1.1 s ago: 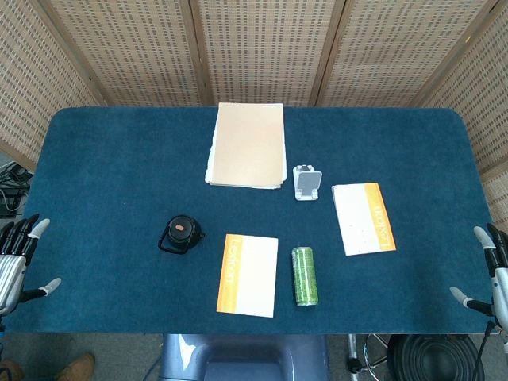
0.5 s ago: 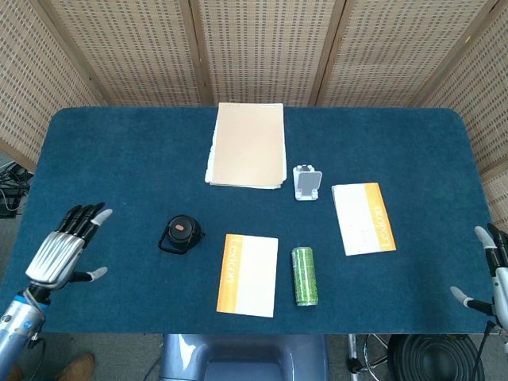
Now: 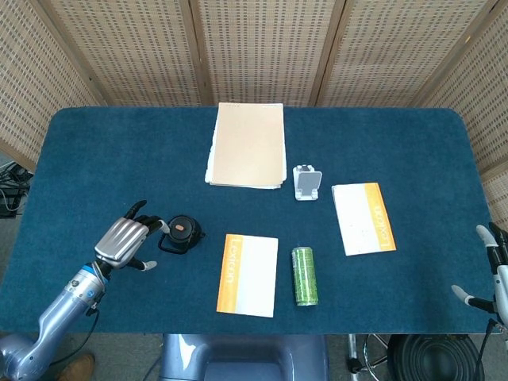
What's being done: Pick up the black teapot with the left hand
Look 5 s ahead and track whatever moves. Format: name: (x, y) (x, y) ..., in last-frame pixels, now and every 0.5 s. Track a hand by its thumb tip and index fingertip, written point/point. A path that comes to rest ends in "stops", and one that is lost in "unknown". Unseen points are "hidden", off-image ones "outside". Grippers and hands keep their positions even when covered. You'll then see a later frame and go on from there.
black teapot: (182, 233) (182, 233) (182, 233) (182, 233) (182, 233) (181, 235) (175, 245) (165, 257) (154, 257) (148, 256) (140, 251)
left hand: (156, 264)/(168, 232) (167, 270)/(178, 244) (172, 272)/(183, 246) (171, 277)/(181, 249) (173, 278)/(180, 254) (172, 276)/(173, 259) (168, 271)/(155, 261) (167, 269)/(144, 259) (162, 262)/(134, 260) (149, 240)/(131, 259) (145, 234)/(128, 255)

